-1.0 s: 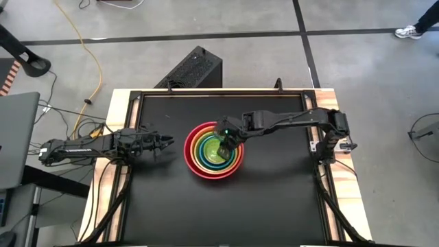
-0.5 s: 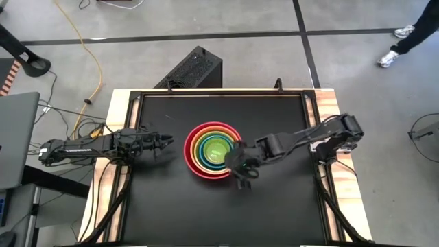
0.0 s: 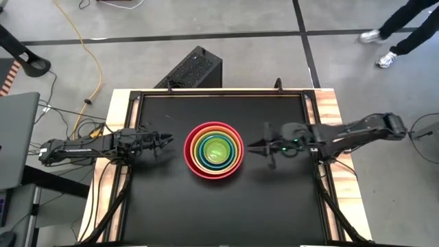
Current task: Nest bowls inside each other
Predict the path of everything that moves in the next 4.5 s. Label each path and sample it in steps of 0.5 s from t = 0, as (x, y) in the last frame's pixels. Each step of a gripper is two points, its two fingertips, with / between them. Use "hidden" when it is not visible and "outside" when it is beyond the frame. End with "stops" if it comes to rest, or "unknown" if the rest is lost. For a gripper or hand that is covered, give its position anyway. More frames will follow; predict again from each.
right gripper: (247, 145)/(248, 151) (265, 141)/(265, 146) (270, 138)/(270, 143) stops

